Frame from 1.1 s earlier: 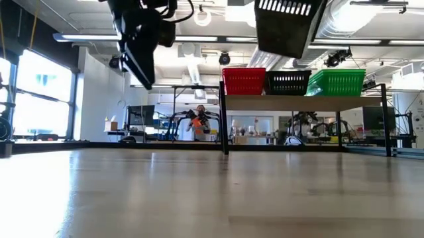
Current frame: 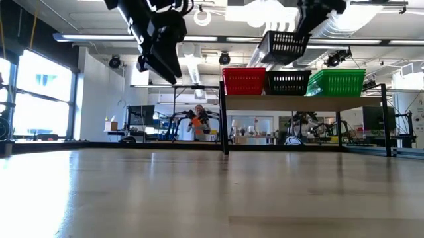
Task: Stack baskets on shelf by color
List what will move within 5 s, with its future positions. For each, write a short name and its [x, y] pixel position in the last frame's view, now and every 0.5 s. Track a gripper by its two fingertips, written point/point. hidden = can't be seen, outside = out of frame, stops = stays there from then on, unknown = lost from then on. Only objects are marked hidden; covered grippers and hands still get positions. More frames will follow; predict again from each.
black perforated plastic basket: [284, 48] [288, 65] [292, 75] [293, 77] [293, 81] stops
robot's left gripper: [175, 83]/[180, 77] [174, 85]/[179, 80] [174, 85]/[179, 80] [174, 85]/[179, 80] [172, 86]/[178, 80] [175, 60]/[178, 53] [153, 46]/[150, 36] [129, 62]/[123, 53] [121, 72]/[114, 61] [127, 69]/[123, 59] [127, 69]/[123, 58]
robot's right gripper: [297, 39]/[297, 39] [297, 63]/[297, 63] [304, 68]/[304, 68] [304, 68]/[302, 68] [305, 58]/[303, 57] [293, 32]/[294, 35] outside/[260, 1] outside outside [332, 0]/[331, 7] [321, 62]/[321, 67]

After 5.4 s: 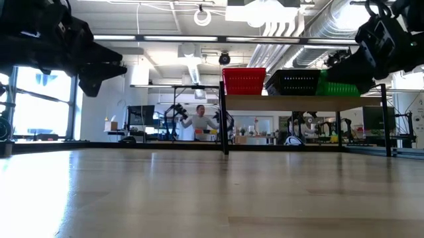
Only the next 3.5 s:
robot's left gripper: [127, 69]/[123, 58] [127, 66]/[122, 61] [120, 42]/[110, 34] [111, 18]/[100, 9] stops
robot's right gripper: [324, 75]/[323, 80] [334, 80]/[332, 86] stops

